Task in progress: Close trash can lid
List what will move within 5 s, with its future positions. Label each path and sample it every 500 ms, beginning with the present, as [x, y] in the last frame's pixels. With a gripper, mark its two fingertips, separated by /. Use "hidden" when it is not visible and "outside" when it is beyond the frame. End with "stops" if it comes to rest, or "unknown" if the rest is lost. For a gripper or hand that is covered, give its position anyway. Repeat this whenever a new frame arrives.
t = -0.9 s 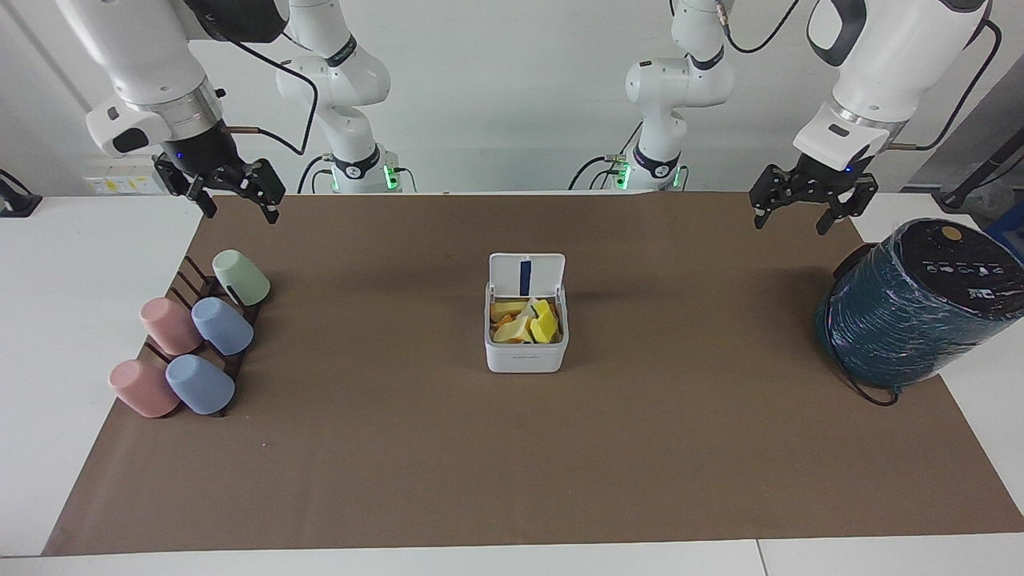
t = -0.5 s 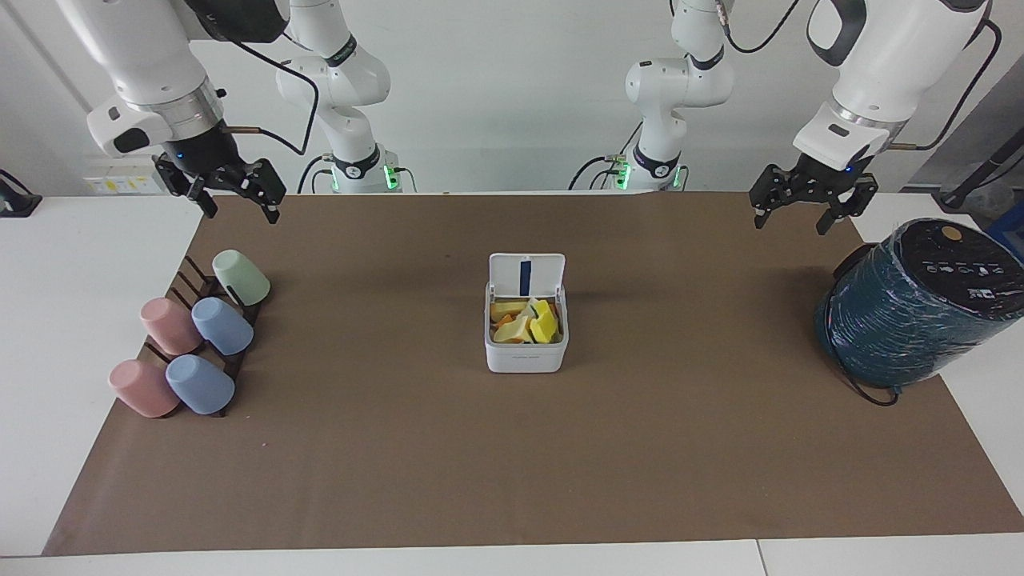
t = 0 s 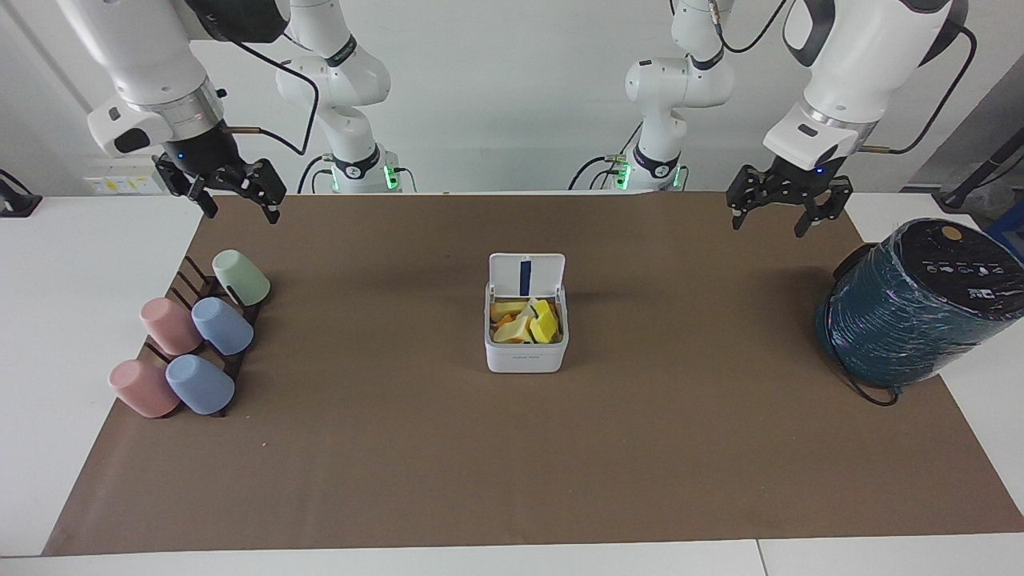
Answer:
white trash can lid: [526, 275] [526, 275] [526, 275] [526, 279] [525, 292] [525, 307] stops
robot's left gripper: [740, 225]/[798, 232] [637, 233]/[691, 241] [565, 232]/[611, 237] [543, 258]/[545, 258] [539, 292]/[540, 292] [529, 321]/[530, 321] [530, 317]/[531, 318] [557, 294]/[561, 294] [650, 285]/[691, 286] [740, 250]/[796, 252] [772, 220]/[829, 224]

